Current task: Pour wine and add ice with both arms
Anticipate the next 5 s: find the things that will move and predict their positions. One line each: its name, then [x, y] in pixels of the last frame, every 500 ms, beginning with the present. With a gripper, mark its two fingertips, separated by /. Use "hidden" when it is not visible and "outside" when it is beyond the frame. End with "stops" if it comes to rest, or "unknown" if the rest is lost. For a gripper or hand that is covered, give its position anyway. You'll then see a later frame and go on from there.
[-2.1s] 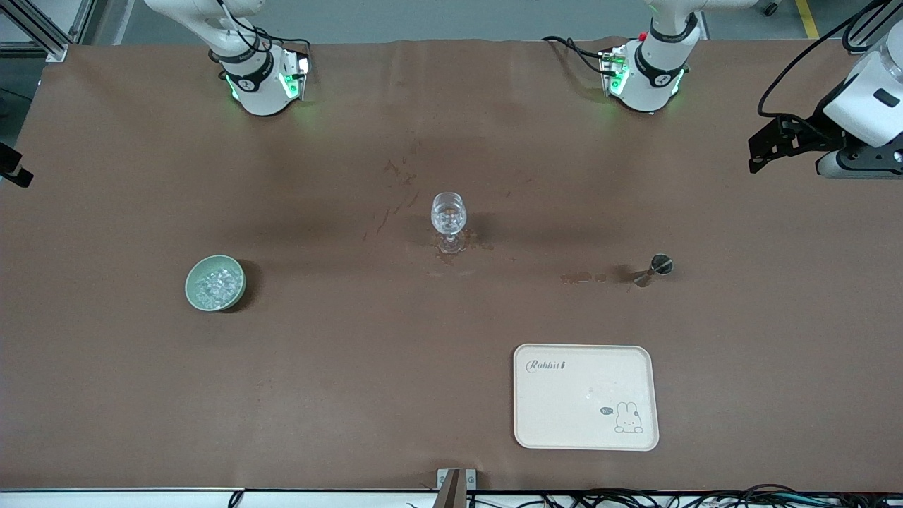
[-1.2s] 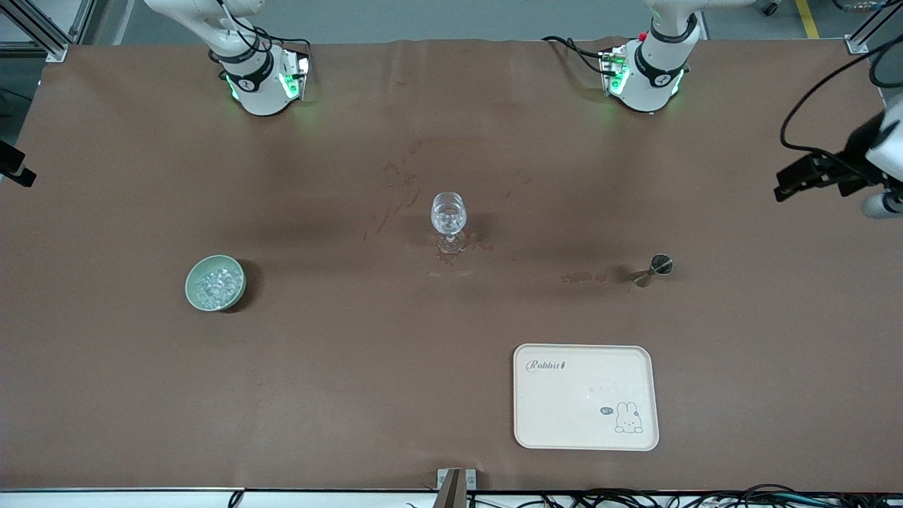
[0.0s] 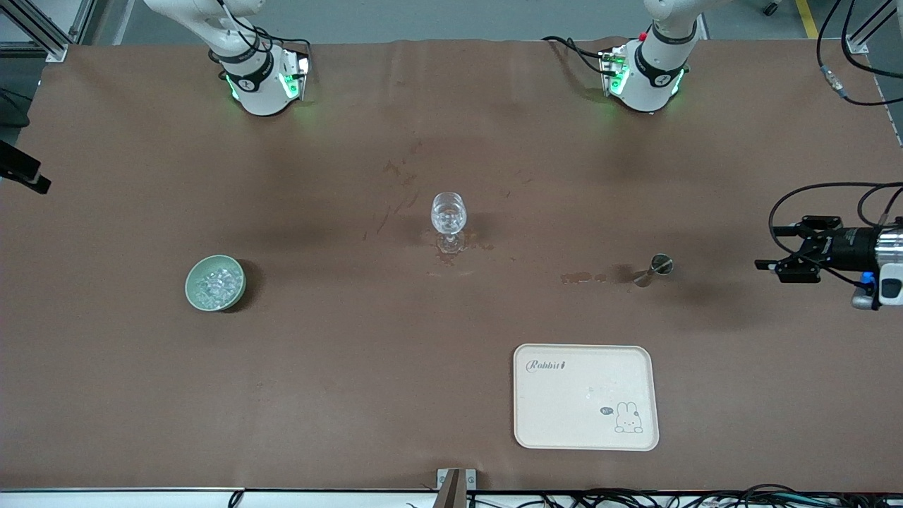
steel jigger: [653, 271] [653, 271] [653, 271] [653, 271] [653, 271] [653, 271] [653, 271] [644, 271] [620, 271] [579, 257] [522, 231]
clear ice cube: [222, 284] [222, 284] [222, 284] [222, 284] [222, 284] [222, 284] [222, 284] [213, 282] [188, 277] [148, 257] [95, 222]
robot's left gripper: [757, 263]/[773, 233] [716, 279]/[723, 248] [682, 287]/[685, 258] [656, 284]/[661, 258] [644, 281]/[649, 259] [642, 278]/[645, 261] [641, 276]/[644, 264] [641, 276]/[642, 268] [623, 278]/[625, 269] [564, 266]/[567, 257] [502, 243]/[506, 233]
robot's right gripper: outside/[45, 188] [72, 244]/[123, 246] [152, 285]/[194, 285] [178, 289]/[215, 287] [195, 285]/[220, 284] [200, 284]/[222, 283] [205, 284]/[222, 283] [209, 284]/[220, 283] [192, 278]/[204, 277] [118, 253]/[132, 253] [37, 186]/[54, 187]

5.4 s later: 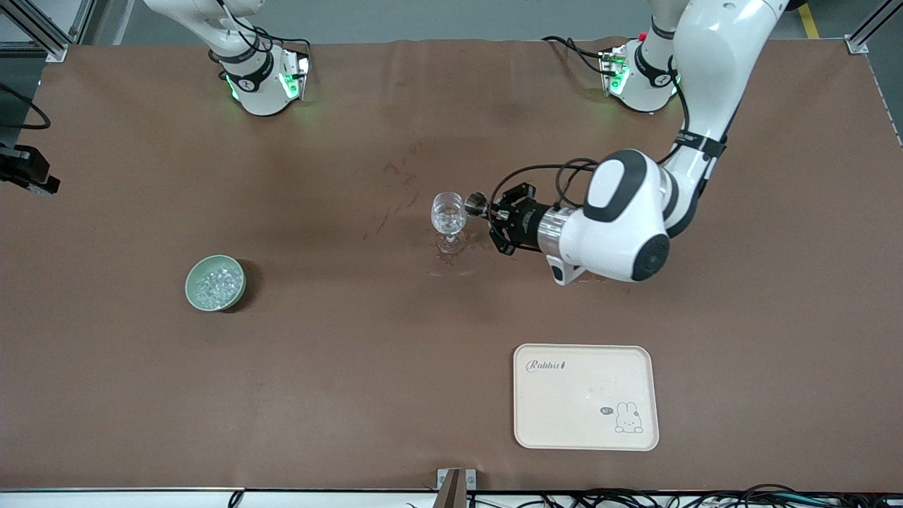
steel jigger: [476, 209] [461, 196] [455, 193] [454, 198] [452, 194] [455, 193] [457, 195] [502, 244] [564, 322] [578, 342] [590, 358]
clear ice cube: [51, 193] [51, 193] [51, 194] [54, 194] [55, 190] [63, 190] [69, 190] [104, 189] [252, 173] [334, 181] [413, 190]
robot's left gripper: [483, 214]/[486, 205] [475, 199]/[477, 189] [475, 197]/[476, 188] [475, 199]/[474, 190] [473, 195]/[472, 186] [478, 193]/[477, 184] [478, 198]/[479, 188] [509, 245]/[510, 235] [568, 332]/[567, 322] [580, 366]/[578, 356] [592, 375]/[589, 366]
robot's right gripper: [40, 186]/[56, 187] [40, 187]/[57, 188] [40, 187]/[57, 188] [44, 187]/[61, 188] [47, 184]/[64, 185] [58, 185]/[74, 185] [64, 186]/[81, 186] [90, 185]/[107, 185] [246, 167]/[262, 168] [369, 183]/[383, 185] [425, 187]/[438, 189]

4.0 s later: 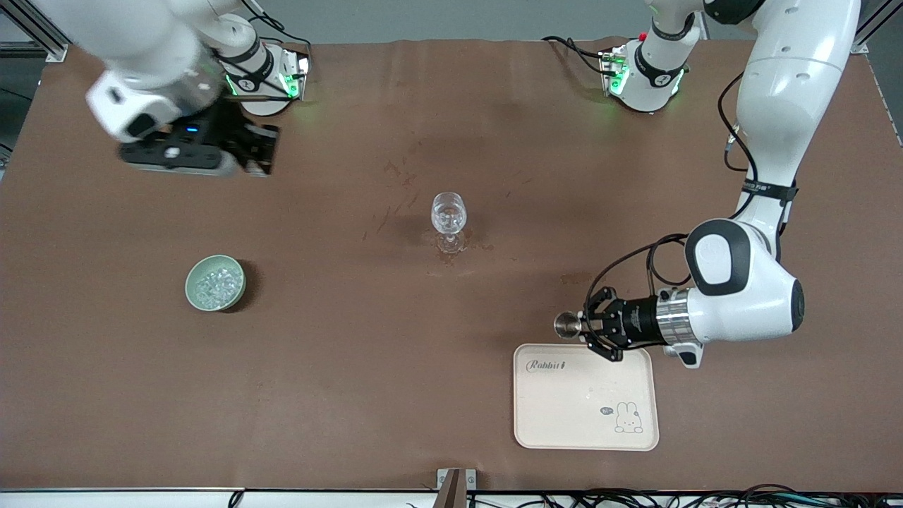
steel jigger: [567, 326] [579, 342] [591, 359] [601, 369] stops
clear ice cube: [260, 172] [338, 181] [417, 190] [456, 197] [456, 200] [456, 202] [454, 204] [450, 213] stops
robot's left gripper: [569, 335]/[568, 324] [581, 366]/[579, 357] [592, 376]/[589, 366] [594, 381]/[591, 372] [598, 380]/[595, 371] [594, 377]/[591, 368] [599, 381]/[591, 361] [622, 393]/[607, 353] [668, 371]/[661, 330] [715, 323]/[723, 284] [714, 249]/[744, 218]
robot's right gripper: [254, 167]/[269, 168] [373, 184]/[387, 186] [427, 186]/[439, 189] [438, 186]/[450, 188] [441, 190]/[453, 192] [442, 191]/[454, 193] [442, 191]/[454, 194] [439, 190]/[457, 194] [425, 193]/[457, 202] [307, 187]/[355, 207] [142, 215]/[193, 235]

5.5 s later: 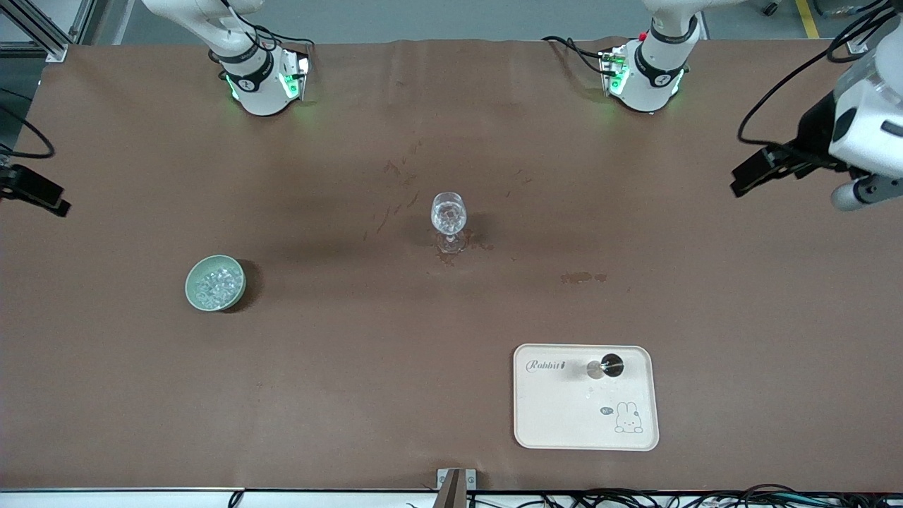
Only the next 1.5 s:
robot's left gripper: [735, 191]/[791, 175] [762, 152]/[823, 144] stops
robot's right gripper: [4, 200]/[66, 211] outside/[57, 191] outside/[51, 189] outside/[58, 187]

